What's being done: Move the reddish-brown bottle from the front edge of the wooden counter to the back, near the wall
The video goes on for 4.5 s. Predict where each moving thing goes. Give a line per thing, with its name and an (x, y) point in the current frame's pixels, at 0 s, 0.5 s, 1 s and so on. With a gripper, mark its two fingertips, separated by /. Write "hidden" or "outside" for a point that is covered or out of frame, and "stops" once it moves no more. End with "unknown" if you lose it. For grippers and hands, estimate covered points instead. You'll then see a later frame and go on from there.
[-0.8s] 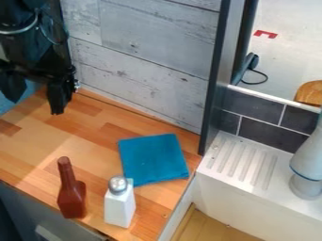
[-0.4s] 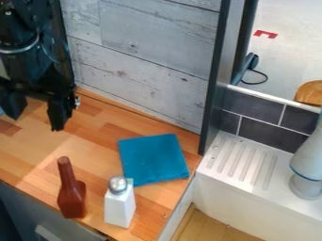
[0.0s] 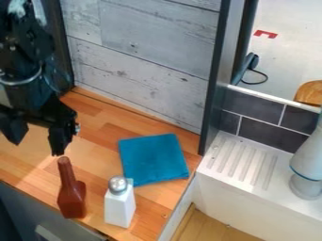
reddish-brown bottle: (70, 192) (70, 192) (69, 192) (66, 190) (63, 172) (66, 125) (73, 106) (76, 106) stops
black robot gripper: (17, 145)/(57, 155) (21, 162)/(61, 172) (24, 170)/(63, 179) (38, 176)/(58, 181) (38, 157)/(54, 159) (41, 106)/(56, 108) (52, 89)/(67, 88) (59, 93)/(74, 91) (61, 96)/(79, 94) (59, 98)/(90, 97)

